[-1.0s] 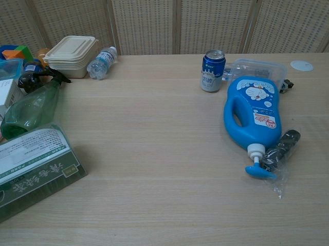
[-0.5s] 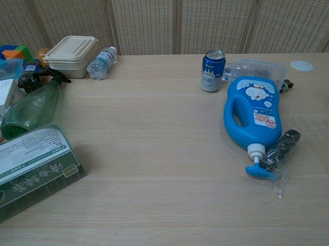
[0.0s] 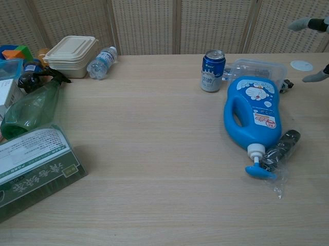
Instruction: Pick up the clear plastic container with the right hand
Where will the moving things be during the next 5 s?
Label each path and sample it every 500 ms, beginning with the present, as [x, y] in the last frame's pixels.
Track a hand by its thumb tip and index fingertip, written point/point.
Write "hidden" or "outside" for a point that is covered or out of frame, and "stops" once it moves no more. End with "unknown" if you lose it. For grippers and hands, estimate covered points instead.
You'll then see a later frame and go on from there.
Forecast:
clear plastic container: [257, 77] [257, 77] [257, 77] [257, 77] [257, 77] [262, 78] [282, 73] [300, 43] [312, 13] [327, 0] [328, 0]
blue pump detergent bottle: [253, 118] [253, 118] [253, 118] [253, 118] [253, 118] [256, 119] [262, 121] stops
right robot hand: [303, 80]/[288, 28] [273, 83]/[260, 38] [261, 77]/[251, 38] [263, 74]/[253, 46] [269, 75]/[265, 57] [275, 77]/[281, 64] [287, 60]/[297, 48] [307, 23]/[322, 10] outside outside outside

